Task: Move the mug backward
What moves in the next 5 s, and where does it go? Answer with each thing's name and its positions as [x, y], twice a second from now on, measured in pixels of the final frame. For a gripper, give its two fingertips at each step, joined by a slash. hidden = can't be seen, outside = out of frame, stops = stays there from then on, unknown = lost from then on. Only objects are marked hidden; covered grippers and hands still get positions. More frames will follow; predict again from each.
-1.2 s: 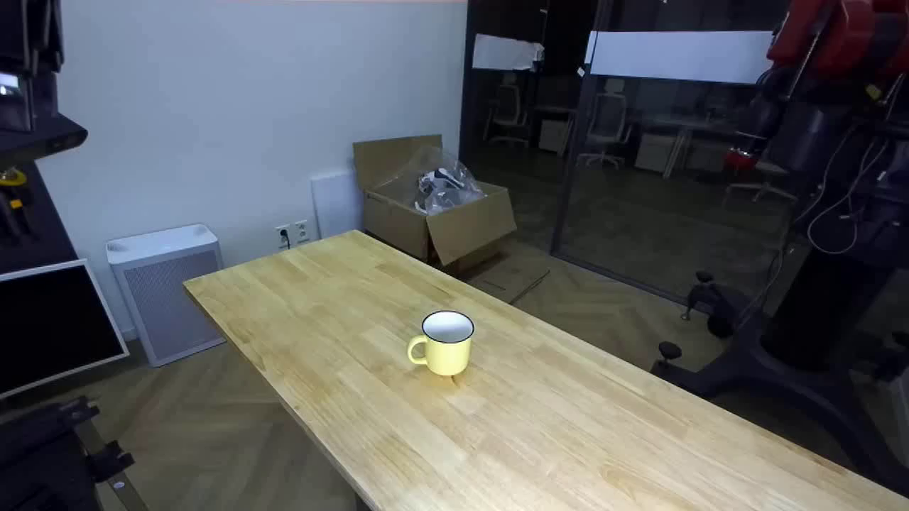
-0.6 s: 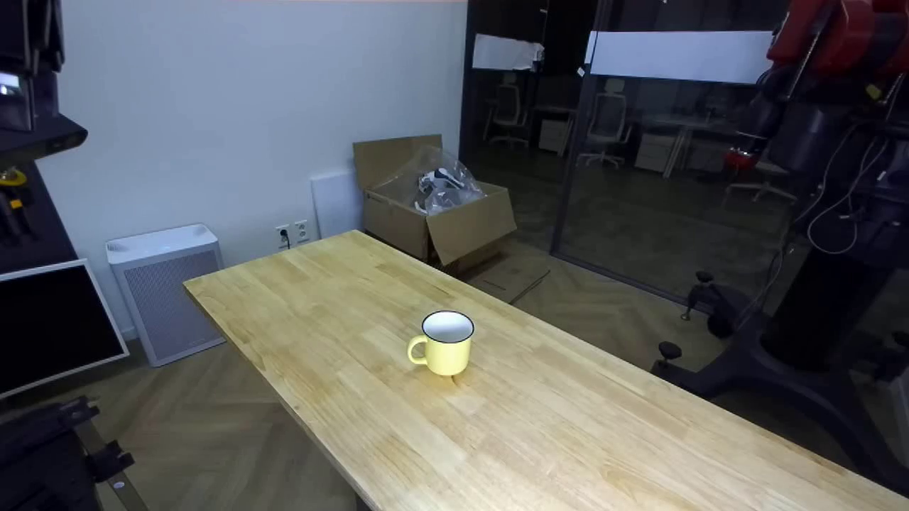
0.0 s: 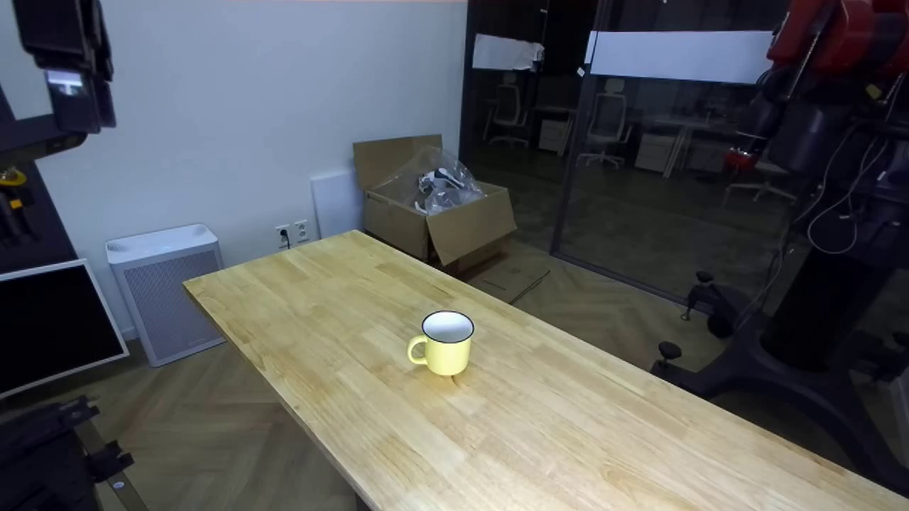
gripper: [84, 128]/[101, 122] [303, 151]/[290, 145] [374, 226]/[340, 181] [384, 231]/[350, 186] [511, 278]/[472, 233] [518, 342]/[488, 302] [505, 350]/[480, 315] [481, 354]/[455, 322] [478, 364]/[444, 342] [492, 360]/[452, 343] [490, 336]/[450, 319]

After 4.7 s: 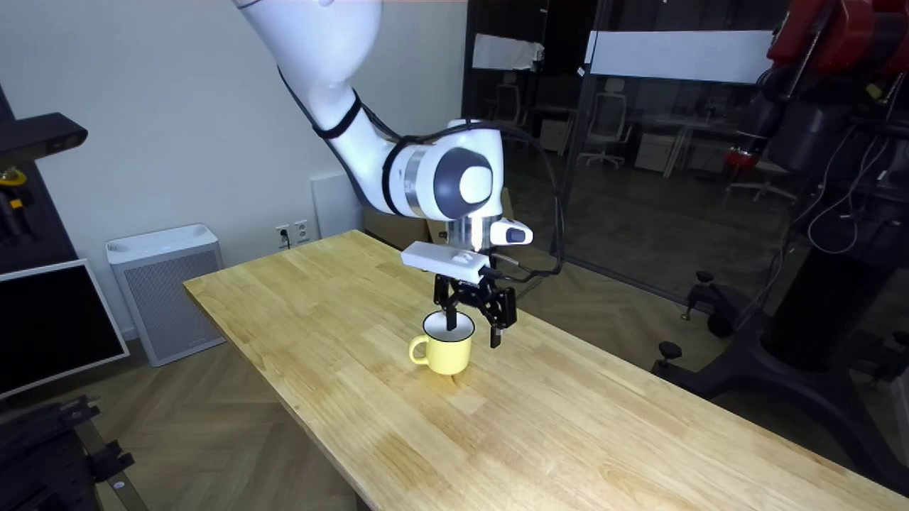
yellow mug: [445, 343] [445, 343] [443, 344] [433, 349] [428, 351] [418, 355] [394, 369] [380, 379] [379, 381] stops
gripper: [494, 345]/[453, 330] [491, 337]/[451, 319] [482, 351]/[458, 337] [463, 356]/[458, 353] [451, 359]/[447, 357] [447, 362]/[443, 359] [411, 379]/[407, 376] [396, 390]/[394, 386] [390, 396]/[387, 389] [402, 391]/[388, 362] [412, 380]/[390, 342]

